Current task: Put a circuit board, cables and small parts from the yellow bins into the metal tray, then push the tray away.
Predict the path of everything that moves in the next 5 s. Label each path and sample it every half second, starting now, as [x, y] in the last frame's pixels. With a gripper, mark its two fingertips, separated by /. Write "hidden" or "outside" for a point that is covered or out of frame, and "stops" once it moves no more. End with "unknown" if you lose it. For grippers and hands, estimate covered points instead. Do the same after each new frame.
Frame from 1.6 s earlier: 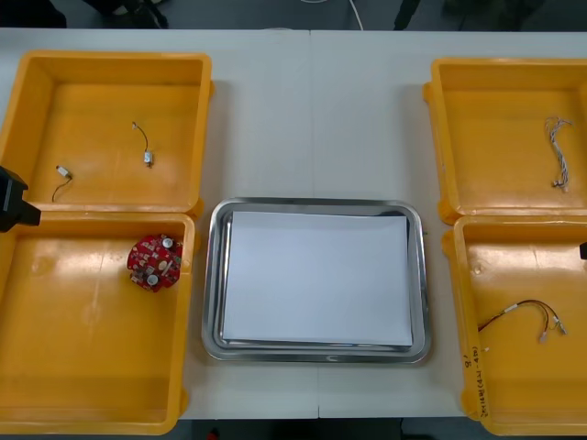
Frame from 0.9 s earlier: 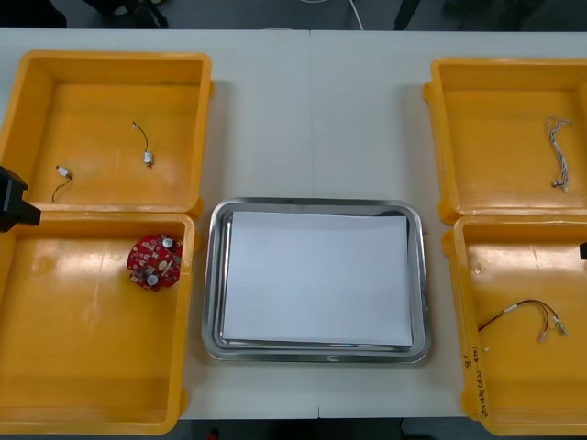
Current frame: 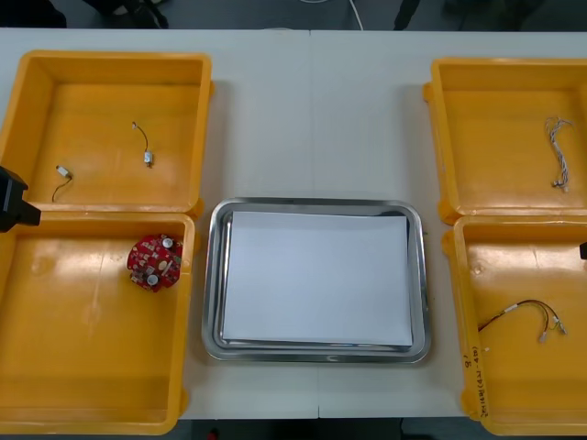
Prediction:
left gripper: [28, 187]/[39, 221] [28, 187]/[39, 221] [28, 187]/[39, 221] [28, 187]/[39, 221] [28, 187]/[39, 221] [27, 189]/[37, 223] [26, 191]/[36, 225] [45, 198]/[50, 228] [78, 211]/[81, 239] [112, 228]/[112, 253] [133, 239]/[132, 264]
right gripper: [581, 254]/[585, 222] [581, 254]/[585, 222] [581, 254]/[585, 222] [581, 254]/[585, 222] [581, 254]/[585, 222] outside outside [579, 234]/[585, 203] [552, 236]/[572, 208] [525, 269]/[548, 241] [513, 286]/[536, 260]

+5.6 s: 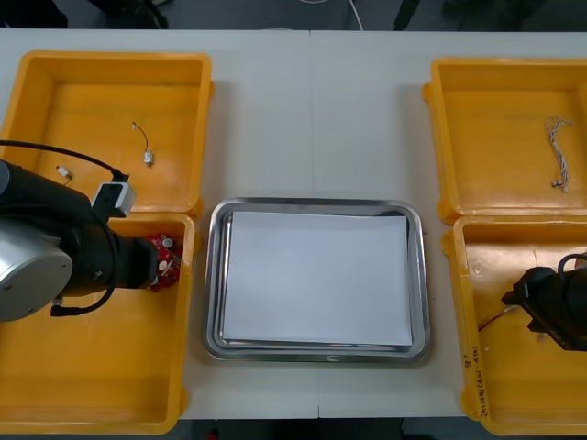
red circuit board: [155, 263] [155, 263] [154, 263] [153, 262] [152, 261] [146, 263] [120, 276] [87, 296] [75, 312] [73, 317] [78, 321]
multicolored wire harness: [526, 314] [526, 314] [526, 314] [526, 315] [523, 315] [523, 313] [528, 305] [545, 298] [576, 294] hidden hidden
left gripper: [153, 252]/[151, 277] [163, 261]/[159, 284] [168, 265]/[164, 286] [169, 268]/[165, 285] [166, 268]/[164, 280] [160, 271]/[159, 281] [133, 285]/[132, 295] [100, 306]/[98, 316] [89, 323]/[87, 333] [87, 327]/[85, 337] [91, 329]/[88, 347]
right gripper: [503, 300]/[526, 276] [498, 297]/[520, 273] [498, 299]/[516, 279] [500, 303]/[512, 288] [504, 306]/[510, 299] [507, 304]/[512, 298] [522, 294]/[526, 289] [545, 286]/[550, 281] outside outside outside

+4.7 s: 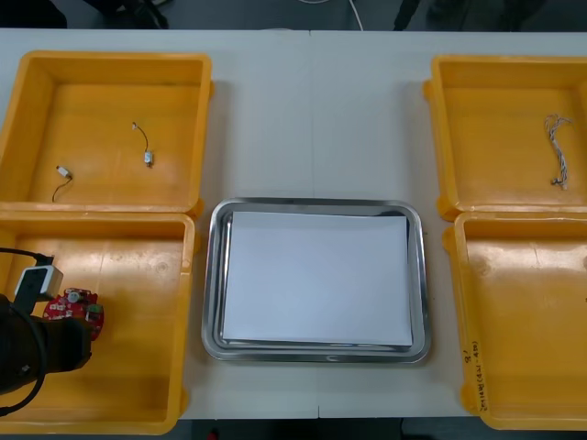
multicolored wire harness: hidden hidden hidden [554, 232] [533, 220] [513, 219] [502, 225] stops
left gripper: [87, 327]/[85, 337] [94, 330]/[89, 353] [91, 325]/[86, 348] [79, 284]/[82, 309] [76, 262]/[82, 289] [74, 251]/[83, 280] [73, 243]/[86, 275] [79, 243]/[97, 275] [82, 259]/[101, 286] [99, 272]/[116, 297] [104, 284]/[119, 307]
right gripper: outside outside outside [544, 210]/[548, 204] [522, 200]/[526, 195] [502, 199]/[506, 194] [490, 204]/[493, 199] stops

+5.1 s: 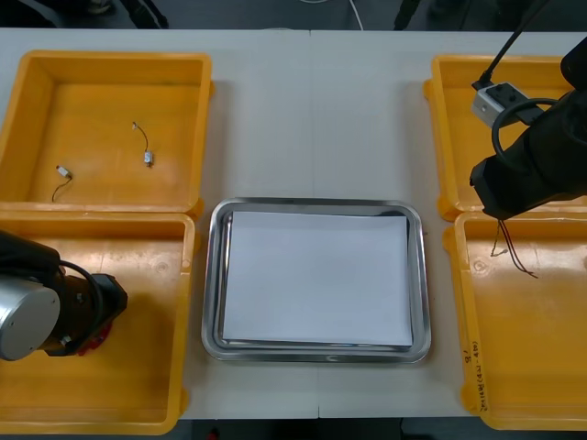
red circuit board: [83, 324] [85, 314] [73, 309] [48, 281] [67, 244] [121, 221] [166, 220] [186, 224] hidden hidden hidden
left gripper: [105, 287]/[119, 309] [105, 294]/[111, 303] [94, 287]/[101, 296] [71, 260]/[77, 269] [88, 231]/[92, 240] [142, 220]/[143, 229] [189, 224]/[187, 233] [228, 235]/[225, 244] [262, 258]/[258, 267] [275, 282]/[271, 292] [278, 297]/[274, 306]

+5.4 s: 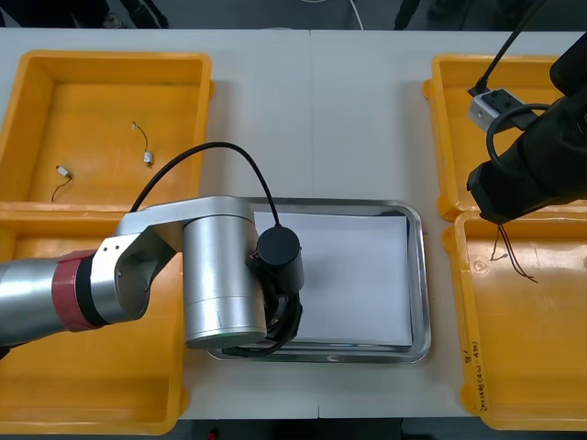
multicolored wire harness: [502, 225] [502, 225] [503, 225] [503, 225] [501, 225] [492, 229] [451, 245] [413, 267] hidden hidden hidden
left gripper: [281, 308]/[277, 317] [283, 313]/[280, 322] [281, 312]/[277, 321] [282, 310]/[276, 324] [286, 299]/[277, 325] [291, 275]/[284, 303] [281, 240]/[276, 270] [240, 192]/[238, 226] [187, 151]/[187, 188] [135, 116]/[136, 156] [97, 96]/[98, 137]
right gripper: [490, 205]/[493, 200] [490, 205]/[493, 200] [491, 205]/[494, 200] [491, 205]/[494, 200] [489, 206]/[493, 201] [480, 210]/[483, 205] [436, 232]/[440, 227] [391, 265]/[395, 260] [374, 292]/[377, 287] [364, 315]/[367, 309] [354, 328]/[358, 323]

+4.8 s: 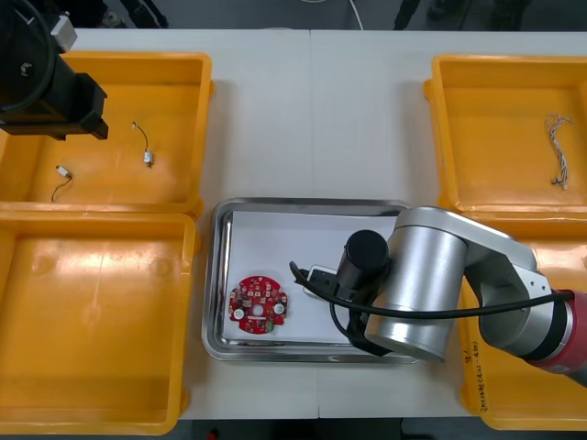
left gripper: [105, 95]/[105, 137] [85, 97]/[88, 137] [66, 99]/[70, 137] [62, 104]/[67, 140] [67, 112]/[72, 144] [74, 127]/[78, 155] [79, 144]/[82, 170] [83, 153]/[85, 176] [84, 156]/[86, 175] [82, 159]/[83, 173] [80, 162]/[81, 171]
right gripper: [358, 328]/[361, 323] [349, 329]/[353, 323] [339, 329]/[344, 324] [334, 331]/[343, 322] [332, 335]/[348, 318] [333, 328]/[353, 305] [345, 289]/[366, 265] [376, 212]/[397, 180] [426, 155]/[444, 117] [484, 143]/[499, 108] [541, 131]/[554, 100]

